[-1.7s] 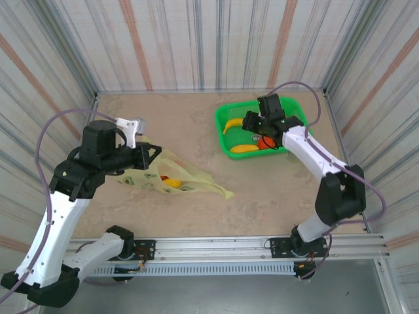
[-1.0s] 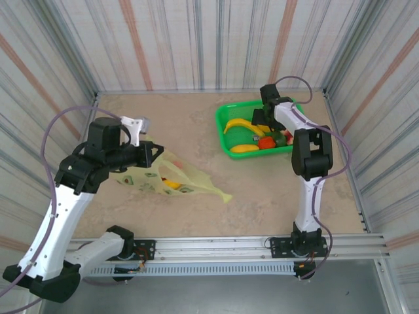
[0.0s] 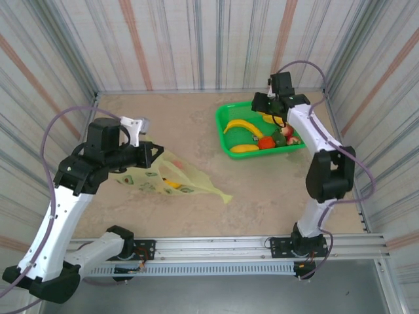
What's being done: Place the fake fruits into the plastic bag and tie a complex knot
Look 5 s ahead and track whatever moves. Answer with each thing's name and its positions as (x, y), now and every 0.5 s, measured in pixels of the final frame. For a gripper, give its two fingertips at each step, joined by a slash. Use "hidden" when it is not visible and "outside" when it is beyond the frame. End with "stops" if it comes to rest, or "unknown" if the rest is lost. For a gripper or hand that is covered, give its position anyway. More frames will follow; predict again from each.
round yellow fruit: (263, 110) (211, 155) (182, 181) (168, 174) (155, 178) (143, 182) stops
yellow banana: (244, 126) (244, 126) (244, 126) (244, 126) (244, 126) (244, 126) (244, 126) (244, 126) (244, 126) (243, 122) (241, 110)
long yellow mango: (244, 148) (244, 148) (244, 148) (244, 148) (244, 148) (244, 148) (244, 148) (244, 148) (244, 148) (244, 146) (245, 140)
robot's right gripper: (253, 104)/(270, 108) (201, 151)/(214, 146) (174, 189)/(184, 180) (162, 179)/(174, 172) (137, 180)/(153, 175) (146, 181)/(162, 177) (164, 179)/(176, 176) (207, 133)/(220, 132) (237, 118)/(255, 117) (241, 130)/(255, 128) (247, 131)/(253, 130)

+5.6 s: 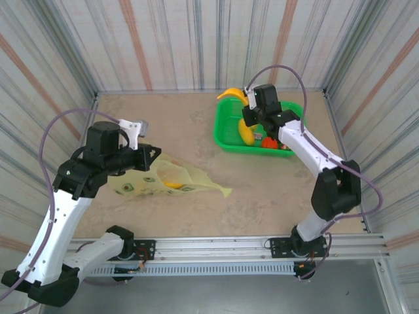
yellow banana: (238, 96) (197, 131) (189, 163) (172, 169) (159, 171) (154, 177) stops
long yellow mango: (246, 132) hidden (240, 133) (244, 132) (244, 132) (244, 132) (244, 132) (244, 132) (244, 132) (245, 129) (235, 130)
smooth yellow fruit: (173, 184) (173, 184) (173, 184) hidden hidden hidden (181, 185) stops
robot's right gripper: (246, 111)/(252, 108) (210, 155)/(215, 149) (205, 170)/(209, 165) (183, 177)/(186, 172) (160, 176)/(165, 162) (162, 180)/(168, 163) (181, 182)/(189, 166) (237, 123)/(252, 122) (236, 130)/(251, 129) (240, 132)/(249, 132) (237, 115)/(245, 114)

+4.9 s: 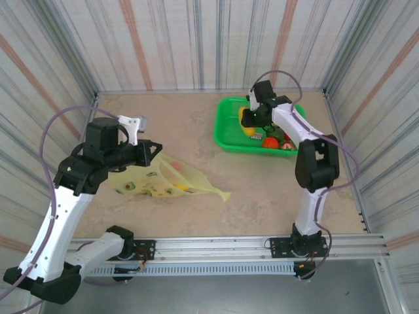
long yellow mango: (247, 122) (203, 154) (188, 171) (177, 176) (171, 174) (171, 175) (172, 177) (172, 177) (172, 178) stops
dark green avocado: (275, 134) (275, 134) (275, 134) (275, 134) (275, 134) (275, 134) (275, 134) (275, 134) (275, 134) (273, 132) (274, 121)
smooth yellow fruit: (181, 188) (183, 186) (183, 186) hidden (186, 180) stops
robot's right gripper: (242, 123)/(250, 123) (202, 154)/(209, 149) (183, 184)/(188, 175) (182, 179)/(187, 171) (160, 180)/(165, 171) (159, 179)/(167, 167) (191, 161)/(199, 151) (262, 116)/(278, 122) (269, 127)/(286, 135) (267, 128)/(281, 135) (269, 118)/(282, 126)

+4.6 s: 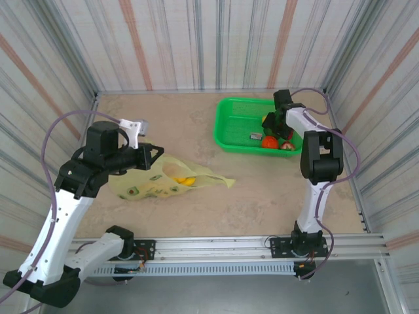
dark green avocado: (272, 132) (274, 117) (242, 122) (211, 155) (186, 179) (165, 171) (145, 188) stops
robot's right gripper: (266, 127)/(280, 134) (270, 110)/(284, 119) (239, 117)/(253, 122) (196, 158)/(209, 155) (182, 178)/(195, 176) (154, 170)/(168, 170) (153, 175)/(167, 177) (176, 174)/(184, 175) (235, 127)/(247, 130) (259, 135)/(279, 139) (262, 143)/(277, 146)

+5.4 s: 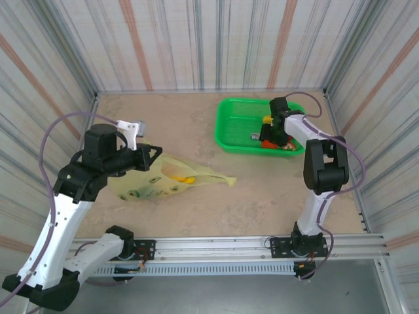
yellow plastic bag with avocado print: (157, 176) (157, 176) (157, 176) (156, 176) (155, 177) (152, 177) (152, 177) (154, 177) (156, 177) (156, 177) (168, 169)
long yellow mango: (174, 177) (174, 177) (174, 177) (174, 177) (174, 177) (174, 176) (176, 175) (176, 174) (176, 174) (176, 174) (186, 166)
dark green avocado: (143, 190) (143, 190) (143, 190) (144, 190) (143, 191) (141, 193) (151, 194) (156, 194) (157, 194) (157, 194) (170, 189)
orange tangerine: (269, 143) (240, 158) (211, 173) (188, 180) (169, 171) (147, 181) (142, 192) (148, 194) (149, 194) (149, 194) (157, 182)
smooth yellow fruit: (187, 180) hidden hidden hidden (187, 179) (187, 181) (187, 176) (187, 174) (187, 173) (187, 173) (196, 176)
bright red fruit: (170, 168) (170, 168) (170, 168) (170, 168) hidden hidden hidden (170, 168) (170, 168) (170, 168) (196, 162)
robot's left gripper: (161, 151)/(161, 151) (161, 151)/(161, 151) (160, 151)/(160, 151) (160, 152)/(160, 152) (159, 152)/(159, 152) (156, 149)/(156, 149) (154, 149)/(154, 149) (152, 149)/(152, 149) (153, 150)/(153, 150) (153, 150)/(153, 150) (149, 148)/(149, 148)
robot's right gripper: (262, 139)/(276, 142) (251, 119)/(264, 122) (191, 168)/(201, 162) (182, 182)/(193, 177) (161, 173)/(170, 168) (131, 173)/(146, 175) (139, 173)/(155, 176) (183, 169)/(192, 166) (222, 158)/(239, 152) (225, 164)/(235, 162) (230, 150)/(230, 150)

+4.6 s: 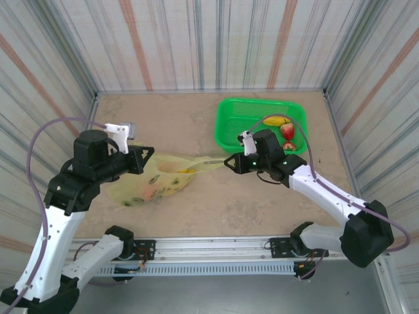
yellow plastic bag with avocado print: (156, 177) (172, 167) (189, 176) (192, 177) (191, 177) (191, 177) (191, 177) (189, 179) stops
green plastic basket: (262, 127) (262, 127) (262, 127) (262, 127) (262, 127) (261, 123) (260, 96) stops
long yellow mango: (176, 174) (188, 164) (207, 187) (209, 183) (209, 177) stops
dark green avocado: (157, 194) (173, 188) (187, 209) (189, 207) (188, 207) (188, 207) (188, 207) (189, 210) (190, 213) stops
orange tangerine: (149, 194) (159, 179) (168, 206) (169, 207) (166, 201) (166, 201) (166, 201) (168, 203) stops
ridged yellow fruit: (276, 120) hidden (276, 120) hidden (276, 120) (276, 119) (269, 94) stops
red-yellow apple: (287, 131) hidden hidden hidden hidden hidden (283, 98) hidden (283, 98) stops
small reddish pomegranate: (289, 147) hidden hidden hidden (289, 147) hidden hidden hidden hidden (284, 111) (284, 111)
smooth yellow fruit: (187, 173) (198, 177) (221, 195) (223, 197) (220, 201) (220, 201) (220, 201) (220, 205) stops
bright red fruit: (170, 168) (202, 161) (223, 185) (226, 186) (223, 184) stops
robot's left gripper: (153, 150)/(153, 150) (143, 139)/(143, 139) (146, 131)/(146, 131) (153, 126)/(153, 126) (159, 129)/(159, 129) (162, 129)/(162, 129) (163, 129)/(163, 129) (173, 132)/(173, 132) (171, 129)/(179, 132) (168, 126)/(177, 129) (157, 125)/(167, 130)
robot's right gripper: (225, 163)/(230, 162) (230, 136)/(230, 136) (245, 133)/(245, 133) (241, 128)/(243, 128) (270, 116)/(281, 120) (267, 159)/(269, 160) (259, 120)/(267, 123) (247, 103)/(258, 103) (212, 124)/(222, 120) (195, 133)/(204, 125) (180, 133)/(189, 124)

